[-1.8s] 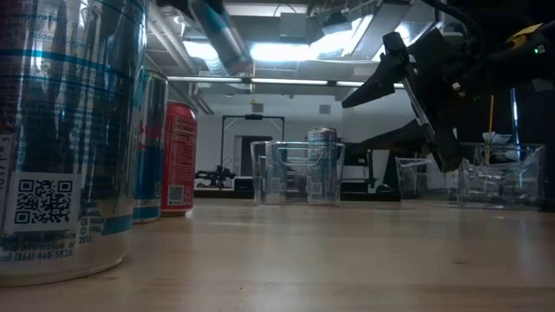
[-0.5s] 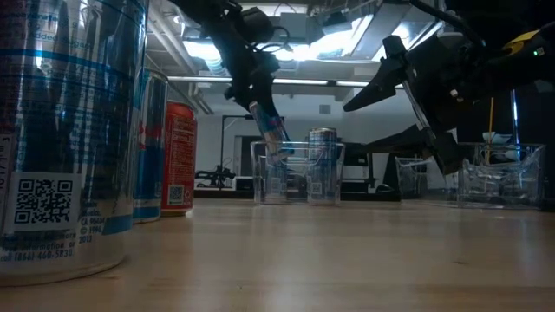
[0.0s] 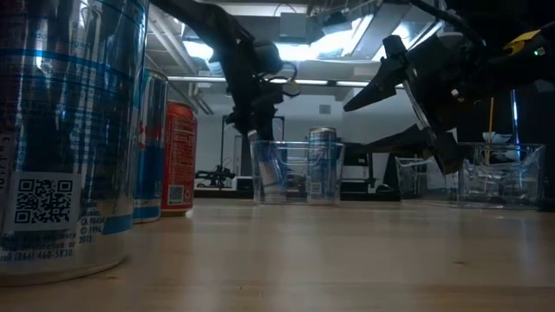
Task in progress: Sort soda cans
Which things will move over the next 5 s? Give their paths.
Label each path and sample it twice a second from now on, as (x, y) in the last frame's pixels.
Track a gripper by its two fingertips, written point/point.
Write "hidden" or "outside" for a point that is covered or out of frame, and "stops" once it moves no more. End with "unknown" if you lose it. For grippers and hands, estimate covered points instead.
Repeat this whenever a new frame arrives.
silver and blue Red Bull can: (322, 166) (315, 166) (314, 166) (310, 166) (306, 166) stops
clear plastic bin: (297, 173) (290, 173) (288, 173) (284, 173) (281, 173) stops
robot's left gripper: (260, 150)/(270, 148) (257, 154)/(269, 152) (258, 152)/(271, 151) (253, 155)/(266, 153) (252, 155)/(265, 154) (248, 156)/(265, 155) (239, 107)/(254, 102) (220, 35)/(224, 7) (189, 4)/outside outside (149, 36)/outside

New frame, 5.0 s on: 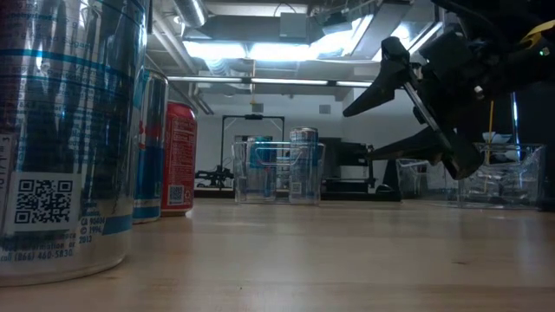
teal Red Bull can: (138, 146) (138, 146) (138, 146) (138, 146) (137, 146) (135, 123) (153, 76) (200, 38) (241, 49) (254, 88) (255, 123)
robot's left gripper: (149, 36)/outside (142, 63)/(159, 33) (136, 102)/(149, 80) (133, 129)/(141, 115) (139, 128)/(145, 119) (136, 111)/(139, 102) (149, 60)/(152, 40) (199, 13)/outside (244, 39)/(253, 29) (245, 77)/(256, 72) (253, 114)/(262, 113)

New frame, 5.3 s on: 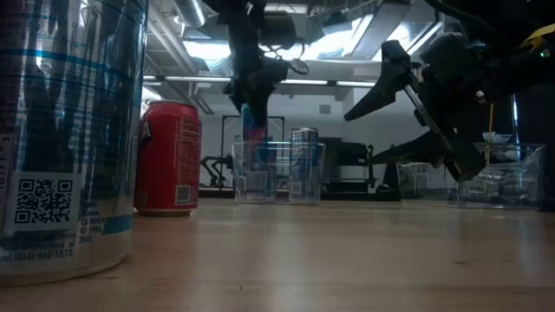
teal Red Bull can: (255, 140) (254, 151) (252, 155) (251, 157) (250, 165) stops
silver and blue Red Bull can: (304, 166) (304, 166) (297, 165) (293, 165) stops
clear plastic bin: (278, 173) (277, 173) (271, 173) (267, 173) stops
robot's left gripper: (252, 128)/(261, 128) (250, 141)/(260, 141) (248, 146)/(258, 146) (249, 146)/(258, 146) (243, 157)/(253, 159) (236, 143)/(246, 145) (221, 95)/(230, 91) (212, 55)/(216, 39) (167, 19)/outside outside outside

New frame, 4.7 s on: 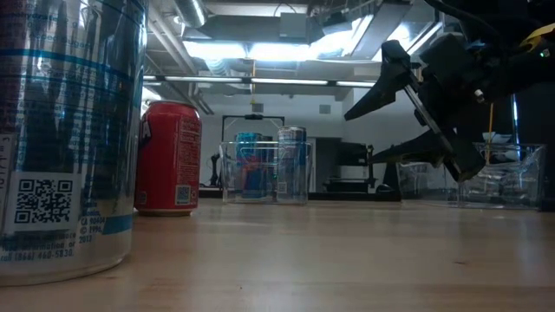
silver and blue Red Bull can: hidden hidden hidden hidden hidden hidden (163, 17) (200, 33) (236, 68) (240, 110) (237, 138)
robot's left gripper: outside (121, 6)/outside (93, 57)/(5, 23) (106, 86)/(23, 66) (98, 95)/(31, 80) (103, 72)/(54, 57) (149, 12)/outside (210, 4)/outside (239, 48)/(237, 46) (239, 95)/(238, 94) (243, 117)/(243, 117)

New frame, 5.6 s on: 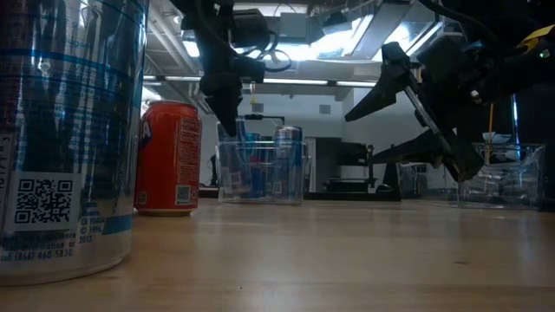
silver and blue Red Bull can: (234, 157) (247, 166) stops
robot's left gripper: (238, 135)/(235, 136) (243, 138)/(242, 140) (235, 116)/(233, 117) (211, 67)/(210, 59) (169, 33)/(158, 8) (123, 27)/outside (124, 29)/outside (94, 21)/outside (119, 32)/outside (104, 45)/outside (103, 31)/outside
robot's right gripper: (366, 162)/(345, 121) (367, 163)/(346, 122) (369, 167)/(347, 126) (366, 162)/(346, 121) (365, 160)/(345, 120) (365, 160)/(345, 119) (365, 161)/(345, 119) (356, 144)/(339, 102) (360, 151)/(341, 108) stops

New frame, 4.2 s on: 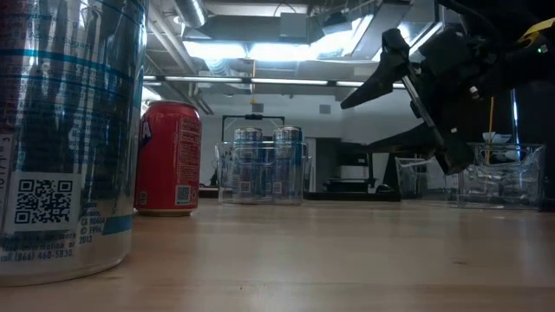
silver and blue Red Bull can: hidden hidden hidden hidden hidden hidden hidden hidden (108, 62) (173, 37) (251, 33)
robot's left gripper: (113, 49)/(58, 1) (105, 32)/outside (109, 37)/outside (103, 30)/outside (120, 35)/outside (120, 46)/outside (114, 85)/(22, 21) (112, 81)/(51, 41) (126, 38)/outside outside outside

